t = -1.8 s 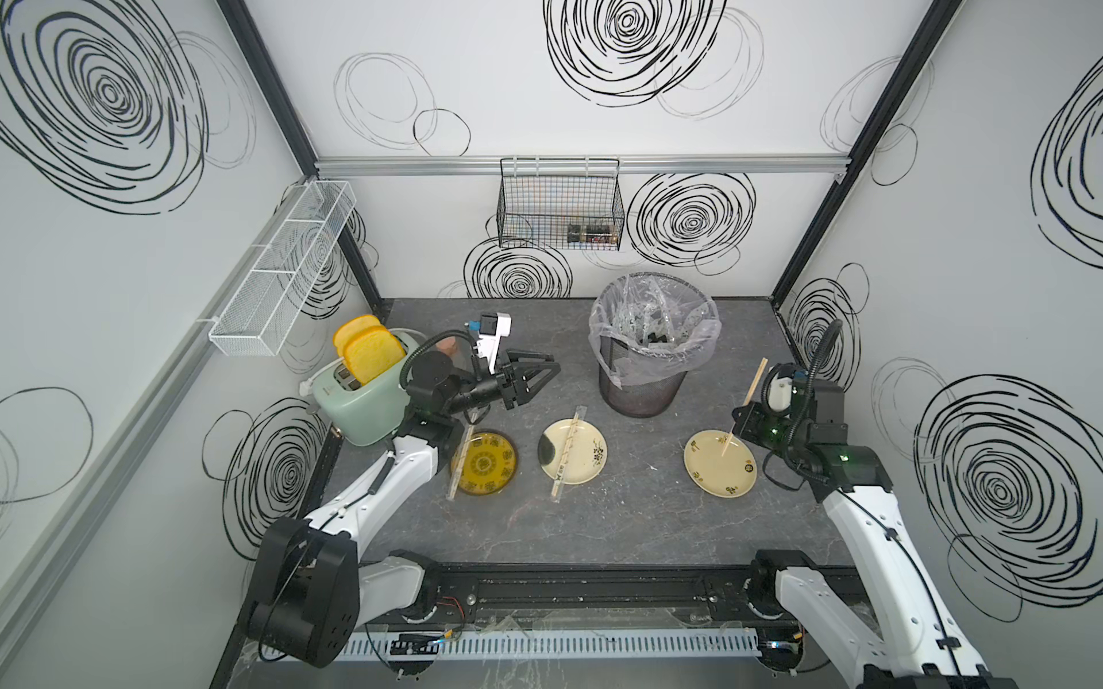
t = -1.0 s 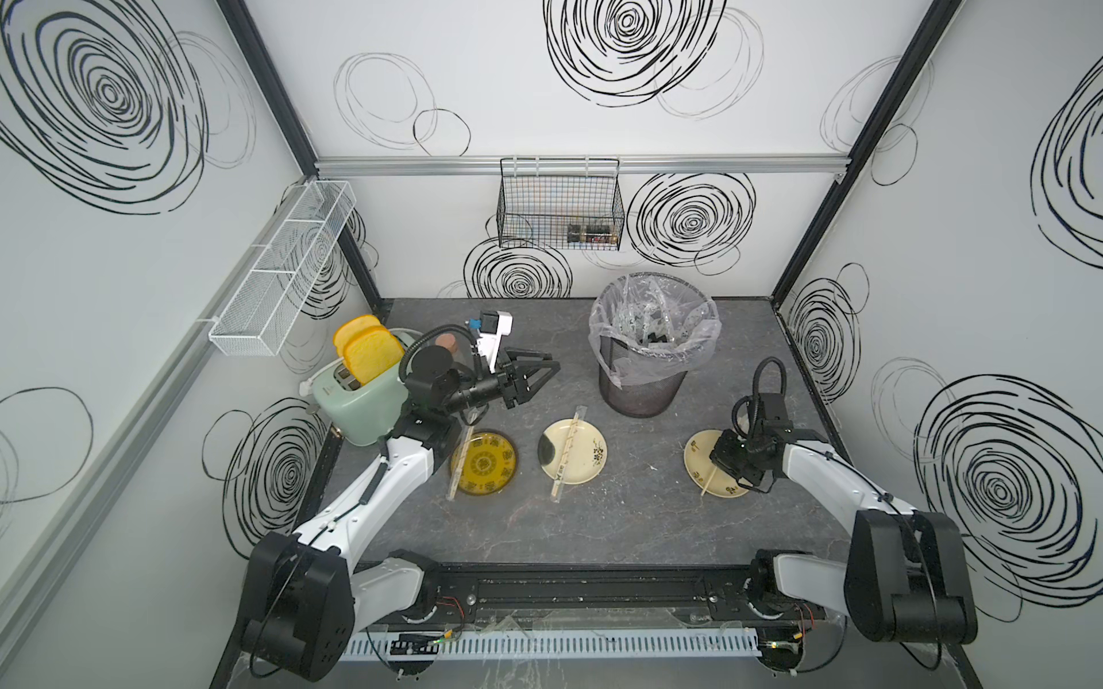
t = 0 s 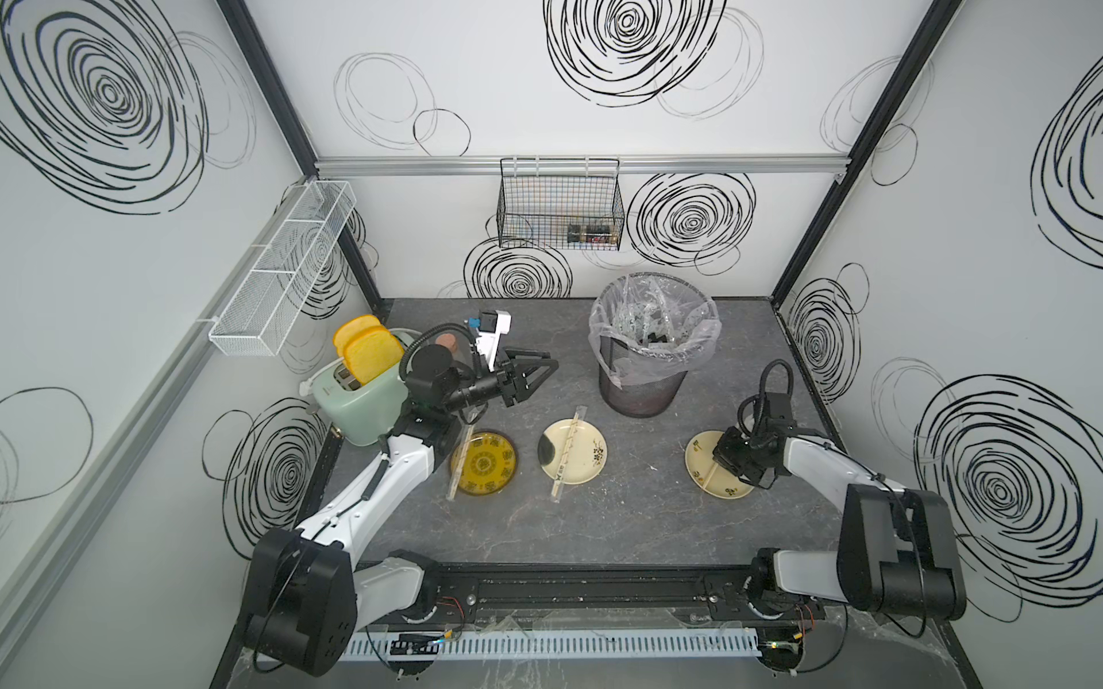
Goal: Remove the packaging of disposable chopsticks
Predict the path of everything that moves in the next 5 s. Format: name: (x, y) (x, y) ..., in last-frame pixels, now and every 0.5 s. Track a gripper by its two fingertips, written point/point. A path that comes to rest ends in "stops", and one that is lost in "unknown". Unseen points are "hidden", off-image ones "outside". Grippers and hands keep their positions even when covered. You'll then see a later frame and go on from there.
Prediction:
robot's right gripper: (716, 458)/(718, 460) (719, 456)/(724, 461) (718, 453)/(725, 460) (718, 451)/(728, 459) (719, 449)/(733, 461) (721, 451)/(738, 465) (724, 454)/(742, 469) (724, 447)/(744, 463) (705, 399)/(727, 411) (672, 391)/(693, 394) (664, 391)/(684, 389)

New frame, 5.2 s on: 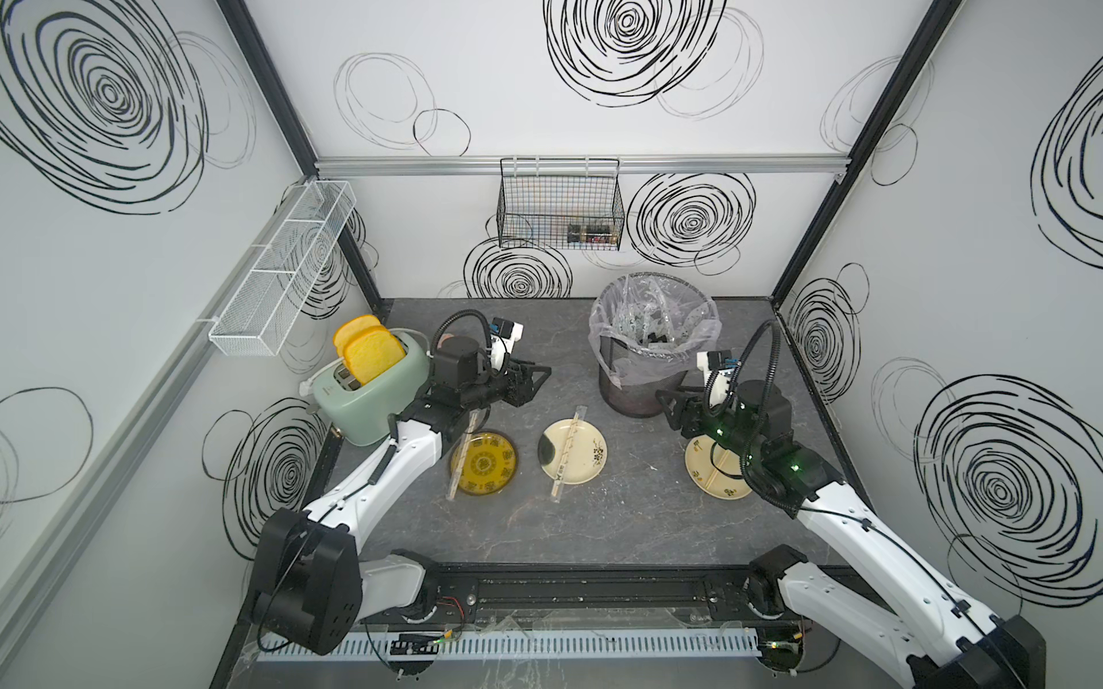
disposable wooden chopsticks: (567, 453) (567, 453) (568, 452) (569, 448) (571, 445) (568, 429) (563, 403) stops
clear plastic chopstick wrapper: (567, 455) (567, 455) (568, 453) (569, 450) (571, 446) (568, 431) (563, 404) stops
robot's left gripper: (535, 366)/(551, 372) (498, 378)/(517, 379) (551, 424)/(571, 431) (567, 439)/(581, 445) (574, 442)/(577, 443) (574, 427)/(577, 429) (563, 387)/(566, 388) (570, 383)/(572, 384) (566, 384)/(570, 385) (554, 361)/(566, 364) (564, 356)/(566, 358)
robot's right gripper: (656, 394)/(676, 390) (625, 404)/(644, 396) (622, 417)/(639, 408) (626, 422)/(644, 413) (627, 424)/(645, 415) (627, 424)/(645, 415) (597, 447)/(611, 429) (552, 437)/(560, 424) (554, 429)/(555, 428) stops

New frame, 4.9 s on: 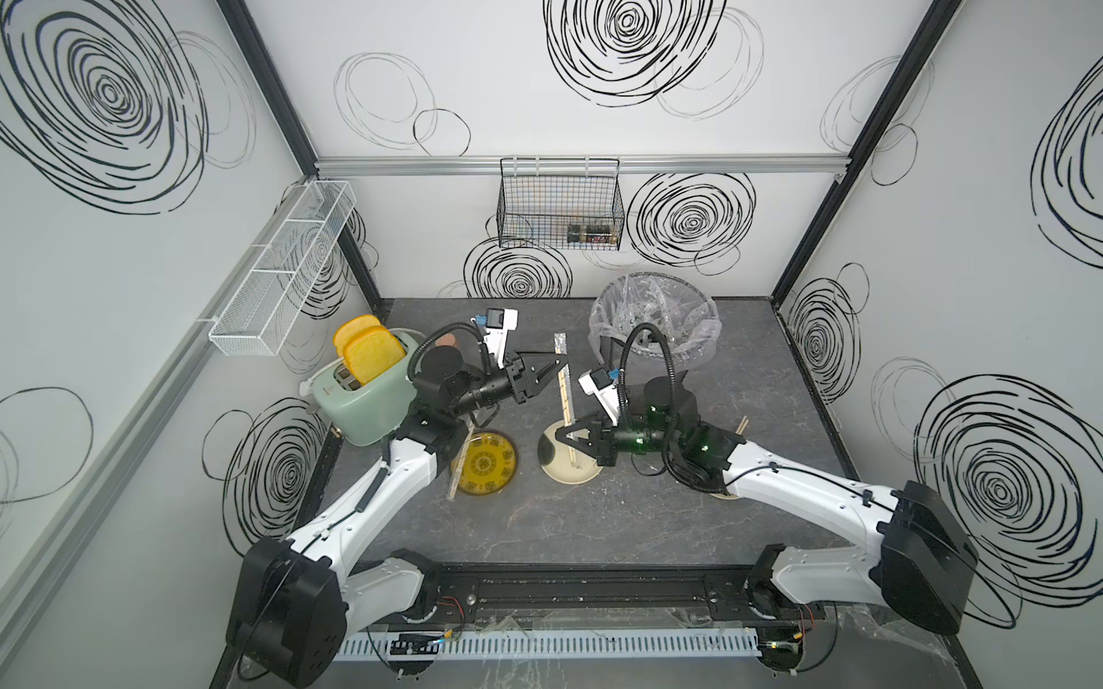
clear plastic chopstick wrapper: (567, 400) (558, 396) (551, 401) (553, 409) (557, 421) stops
robot's left gripper: (561, 356)/(566, 358) (558, 357)/(558, 357) (549, 362)/(550, 363) (550, 369)/(550, 369) (555, 386)/(555, 386) (561, 409)/(564, 411) (545, 374)/(552, 382) (553, 358)/(557, 362) (564, 376)/(564, 377) (566, 396)/(569, 398) (546, 359)/(555, 366)
robot's right gripper: (556, 436)/(556, 435) (549, 430)/(550, 429) (545, 433)/(545, 432) (546, 439)/(547, 438) (546, 440)/(547, 439) (545, 429)/(546, 428) (543, 419)/(544, 417) stops

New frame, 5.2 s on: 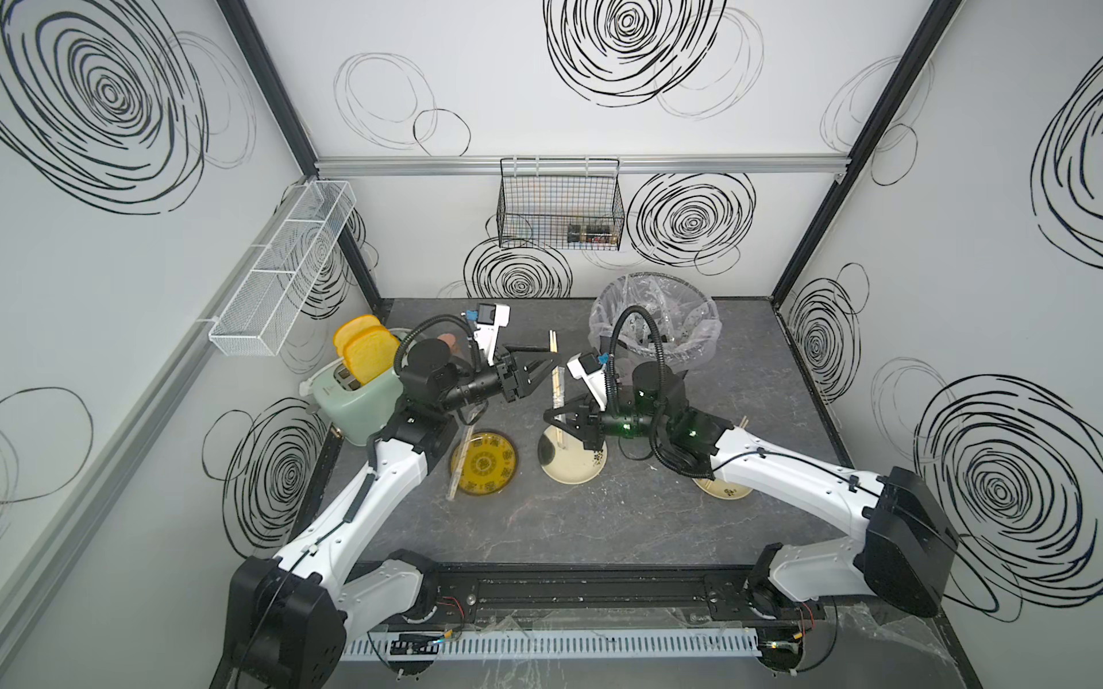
disposable wooden chopsticks: (558, 388) (554, 387) (538, 382) (527, 378) stops
clear plastic chopstick wrapper: (560, 417) (557, 415) (545, 409) (536, 407) (534, 407) (534, 407) (533, 407) (538, 417) (539, 417) (542, 423) (545, 431)
robot's left gripper: (551, 352)/(559, 358) (559, 349)/(560, 349) (526, 340)/(527, 341) (520, 347)/(520, 347) (513, 342)/(513, 342) stops
robot's right gripper: (544, 417)/(545, 416) (545, 416)/(545, 414) (538, 427)/(541, 423) (538, 435)/(539, 434) (549, 462)/(549, 462) (542, 447)/(550, 436) (543, 441)/(543, 441) (557, 465)/(557, 465) (552, 460)/(564, 445) (536, 444)/(542, 438) (543, 474)/(554, 461)

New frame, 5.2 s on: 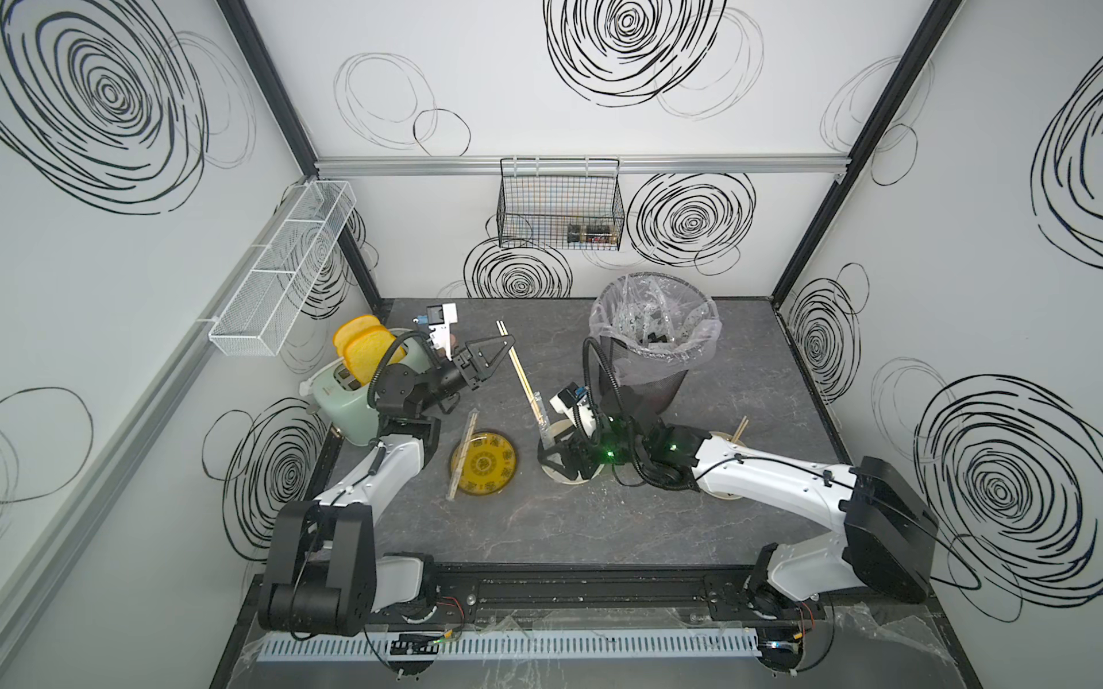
clear plastic chopstick wrapper: (546, 434) (548, 434) (555, 451) (592, 448) (602, 391) (610, 322) (640, 291) (657, 287) (657, 298) (651, 321) (645, 336)
robot's right gripper: (539, 458)/(553, 442) (540, 433)/(545, 426) (548, 444)/(549, 443) (573, 460)/(573, 459) (585, 387)/(586, 387) (598, 308)/(599, 308) (641, 241)/(642, 241) (672, 240)/(673, 240) (664, 255)/(665, 255) (652, 294)/(653, 293) (646, 319)/(647, 319)

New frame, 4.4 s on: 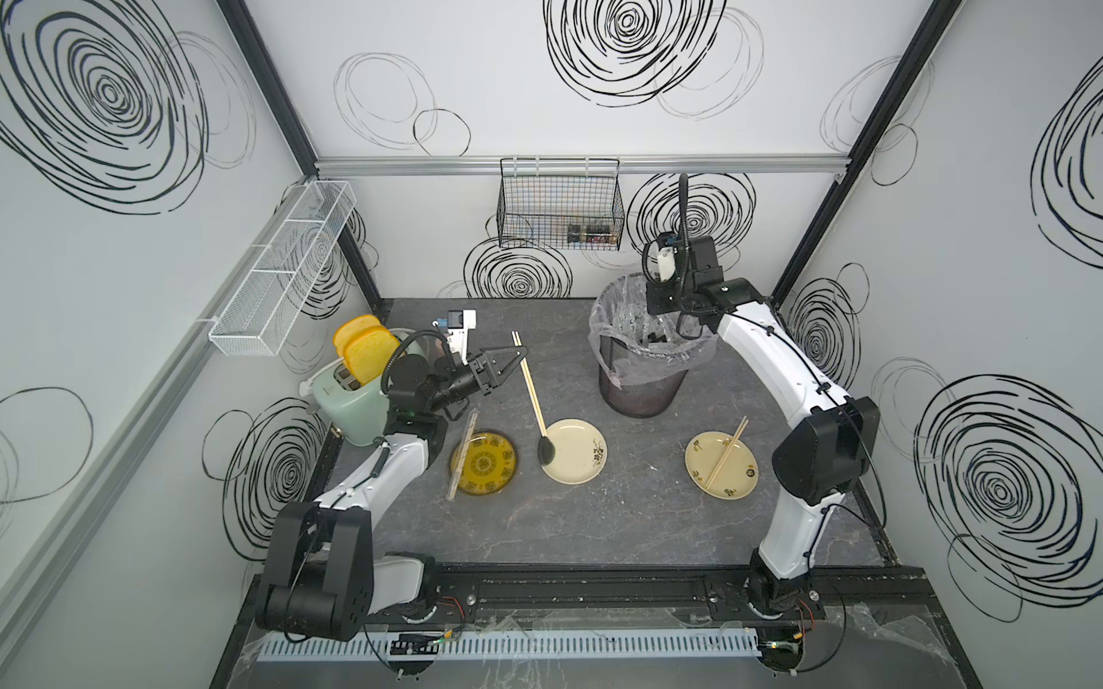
clear plastic chopstick wrapper: (651, 319) (645, 334) (639, 340) (636, 343) (638, 343) (641, 344) (641, 344) (641, 344) (641, 344) hidden hidden
robot's right gripper: (654, 290)/(655, 290) (647, 319)/(648, 318) (640, 340)/(641, 340) (641, 349)/(642, 349) (633, 331)/(652, 329) (643, 285)/(673, 282) (638, 280)/(677, 273) (630, 294)/(668, 283) (601, 328)/(636, 311) (591, 340)/(625, 322) (572, 357)/(604, 335)

